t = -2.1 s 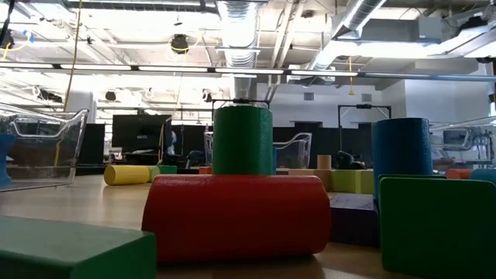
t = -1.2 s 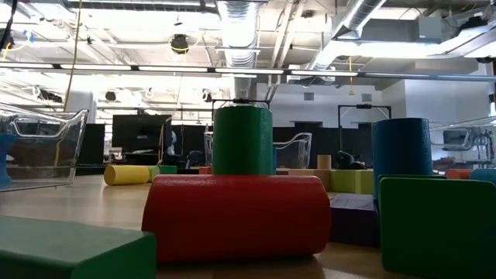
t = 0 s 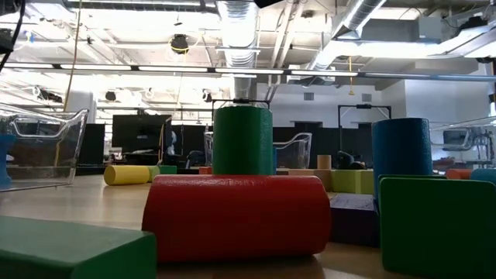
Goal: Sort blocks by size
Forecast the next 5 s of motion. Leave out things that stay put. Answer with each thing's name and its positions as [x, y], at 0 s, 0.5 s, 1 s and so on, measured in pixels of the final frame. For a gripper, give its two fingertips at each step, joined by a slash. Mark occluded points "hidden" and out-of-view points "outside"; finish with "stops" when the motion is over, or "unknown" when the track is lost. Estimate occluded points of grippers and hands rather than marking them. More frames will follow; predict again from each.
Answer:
robot's left gripper: outside outside outside outside outside outside [129, 12]/[126, 17] [135, 7]/[130, 12] [145, 22]/[138, 27] [146, 25]/[138, 32] [158, 38]/[151, 45]
robot's right gripper: [257, 1]/outside [257, 1]/outside [257, 1]/outside [257, 1]/outside [258, 2]/outside [266, 17]/[272, 3] [292, 49]/[299, 28] [314, 70]/[319, 47] [295, 118]/[298, 96] [234, 137]/[233, 122] [234, 84]/[232, 81]

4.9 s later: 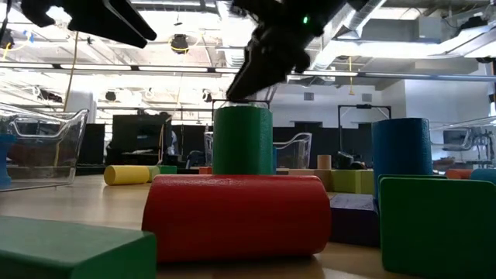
robot's left gripper: [155, 36]/[148, 43] [171, 45]/[163, 50] [172, 46]/[160, 38] [166, 75]/[149, 68] [178, 101]/[155, 99] [189, 162]/[172, 163] [201, 158]/[188, 157] [214, 192]/[207, 202] [213, 196]/[207, 203] [214, 147]/[210, 151] [203, 35]/[198, 30]
robot's right gripper: [228, 100]/[227, 94] [288, 26]/[283, 32] [339, 28]/[326, 43] [352, 9]/[331, 30] outside/[334, 20] outside/[338, 15] outside/[338, 13] outside/[339, 9] outside/[339, 7] outside/[339, 6] outside

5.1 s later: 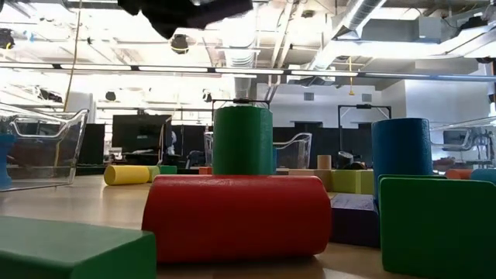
flat purple block: [220, 10] [195, 2] [188, 2] [182, 2] [182, 2] [190, 2] [213, 45] [235, 85] hidden hidden hidden
robot's left gripper: [202, 21]/[196, 13] [193, 8]/outside [188, 1]/outside [188, 1]/outside [188, 1]/outside [196, 9]/outside [181, 22]/[167, 4] [158, 73]/[143, 63] [156, 79]/[139, 70] [165, 64]/[150, 53] [167, 62]/[151, 51]
robot's right gripper: outside outside outside outside outside outside [230, 34]/[231, 25] [237, 85]/[240, 82] [255, 111]/[259, 111] [263, 122]/[267, 124] [265, 124]/[270, 126]

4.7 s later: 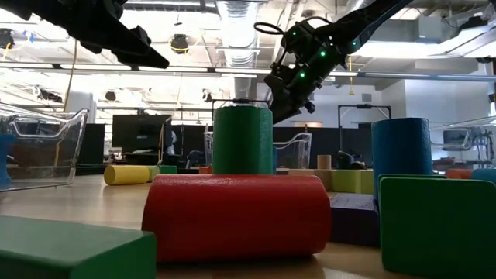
light blue block: [270, 160] [271, 161] [274, 174] stops
robot's left gripper: [166, 64]/[150, 53] [167, 62]/[151, 51] [165, 65]/[149, 54] [158, 85]/[143, 75] [163, 78]/[148, 66] [172, 73]/[162, 62] [186, 96]/[176, 91] [214, 112]/[205, 111] [210, 110]/[193, 105] [211, 121]/[198, 121] [175, 129]/[164, 129]
robot's right gripper: [263, 122]/[268, 124] [264, 124]/[271, 126] [255, 117]/[263, 119] [241, 107]/[247, 111] [242, 102]/[243, 107] [290, 54]/[277, 63] [319, 12]/[306, 16] [325, 2]/[312, 7] outside outside outside

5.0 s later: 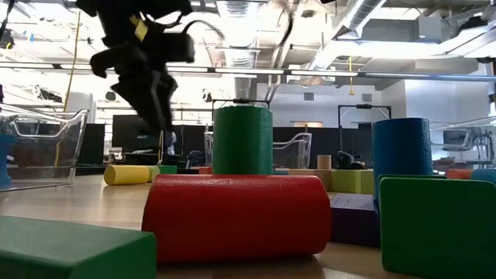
light green cylinder: [146, 174] [146, 174] [146, 174] [148, 174] [154, 174] [155, 174] [156, 174] [159, 174] [161, 174] [161, 174] [167, 174]
robot's left gripper: [169, 130]/[159, 130] [150, 145]/[140, 148] [137, 164]/[127, 166] [124, 190]/[117, 191] [122, 181]/[118, 182] [128, 175]/[114, 181] [157, 168]/[143, 172] [157, 173]/[146, 175] [159, 173]/[146, 175] [154, 174]/[137, 175] [165, 168]/[149, 175]
robot's right gripper: outside outside outside [320, 2]/[311, 1] outside outside outside stops

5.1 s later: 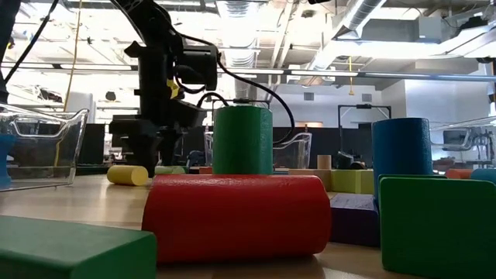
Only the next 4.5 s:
light green cylinder: [167, 174] [171, 174] [166, 174] [157, 174] [156, 171] [158, 165] [197, 53] [184, 2] hidden hidden
yellow cylinder: [127, 175] [122, 175] [119, 175] [116, 175] [109, 175] [94, 174] [104, 174] [112, 174] [107, 174] [102, 174]
robot's left gripper: [165, 168]/[148, 175] [158, 168]/[140, 175] [166, 172]/[147, 176] [167, 173]/[149, 176] [153, 181]/[139, 182] [160, 170]/[152, 170] [206, 65]/[196, 57] outside outside outside

